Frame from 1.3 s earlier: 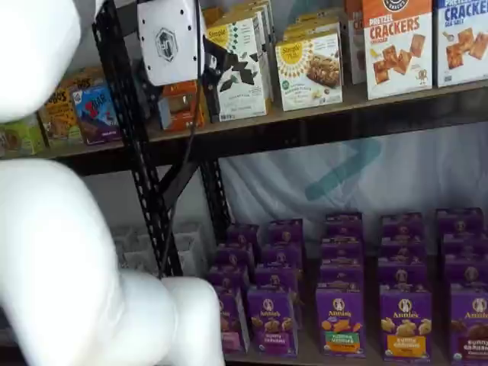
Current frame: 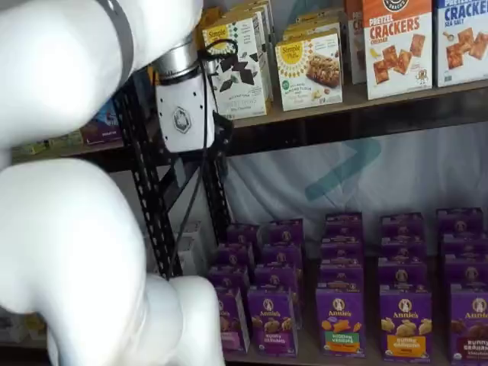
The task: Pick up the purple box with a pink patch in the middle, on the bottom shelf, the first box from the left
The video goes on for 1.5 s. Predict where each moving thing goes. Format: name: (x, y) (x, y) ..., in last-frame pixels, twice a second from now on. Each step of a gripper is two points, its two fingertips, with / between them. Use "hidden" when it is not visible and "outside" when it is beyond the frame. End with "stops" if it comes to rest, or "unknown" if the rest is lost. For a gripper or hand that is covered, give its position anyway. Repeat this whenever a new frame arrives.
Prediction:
gripper: (183, 181)/(221, 177) (199, 234)/(235, 235) (209, 283)/(242, 284) (211, 307)/(240, 308)

